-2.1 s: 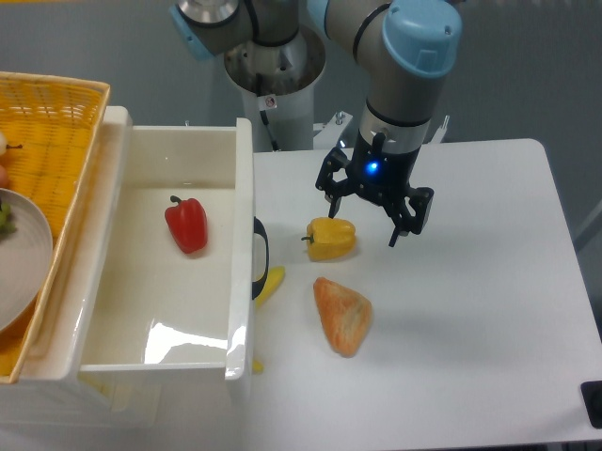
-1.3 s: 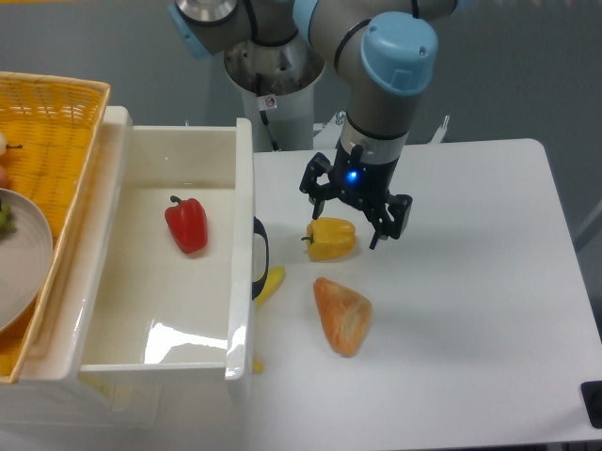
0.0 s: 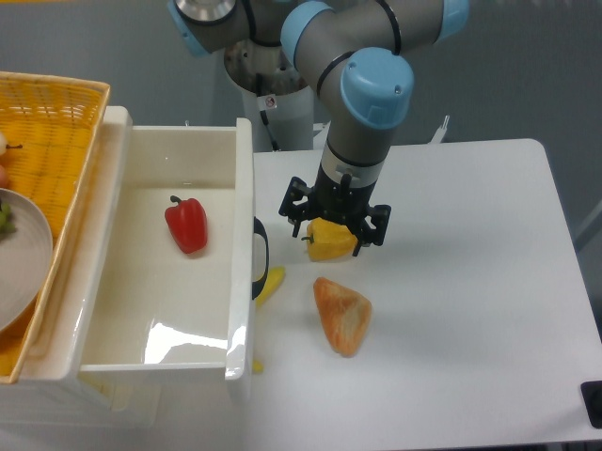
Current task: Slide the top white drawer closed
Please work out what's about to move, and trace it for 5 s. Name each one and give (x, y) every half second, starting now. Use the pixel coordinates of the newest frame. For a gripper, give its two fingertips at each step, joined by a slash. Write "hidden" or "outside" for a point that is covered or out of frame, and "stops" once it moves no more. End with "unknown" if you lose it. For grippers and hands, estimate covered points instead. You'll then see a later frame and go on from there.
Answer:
white drawer with black handle: (169, 257) (169, 257) (169, 257) (169, 257) (169, 257) (169, 257) (169, 257) (169, 257) (168, 258) (162, 259) (157, 261)
gripper: (351, 249)/(296, 233) (352, 262)/(298, 247) (349, 279)/(296, 269) (351, 287)/(299, 278) (348, 290)/(297, 282) (342, 293)/(292, 284) (334, 296)/(284, 286) (331, 296)/(281, 286) (331, 295)/(280, 284) (323, 295)/(272, 284) (319, 294)/(268, 283)

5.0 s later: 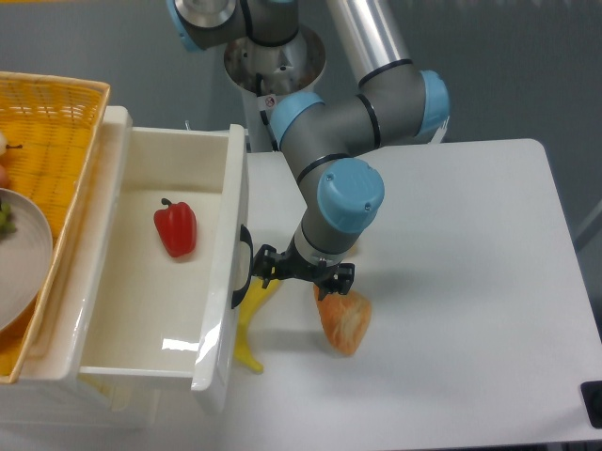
white drawer with black handle: (157, 261) (152, 262) (145, 262) (140, 261) (134, 261) (132, 260) (130, 260) (120, 259) (117, 259) (106, 259) (95, 259)
red bell pepper: (175, 228) (170, 229) (163, 229) (157, 229) (153, 228) (150, 227) (149, 227) (138, 226) (135, 226) (125, 226) (115, 226)
gripper: (319, 294)/(268, 283) (315, 293)/(264, 283) (307, 293)/(255, 282) (302, 291)/(250, 281) (298, 291)/(245, 280) (296, 288)/(243, 278) (294, 289)/(242, 278) (282, 288)/(230, 276) (280, 288)/(228, 276) (268, 288)/(214, 275) (259, 288)/(205, 276)

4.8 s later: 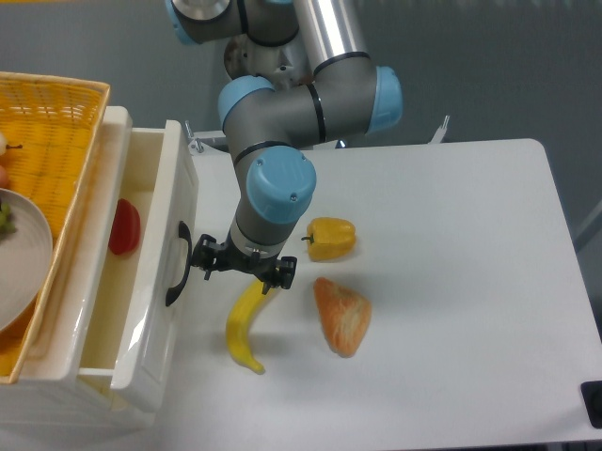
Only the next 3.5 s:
white drawer with black handle: (100, 259) (89, 258) (81, 258) (75, 258) stops
red bell pepper: (119, 226) (110, 226) (103, 226) hidden hidden hidden hidden hidden
gripper: (263, 288)/(210, 274) (251, 288)/(198, 274) (246, 287)/(192, 274) (235, 288)/(180, 275) (235, 288)/(181, 275) (253, 294)/(199, 280) (325, 301)/(271, 283) (372, 284)/(320, 261)

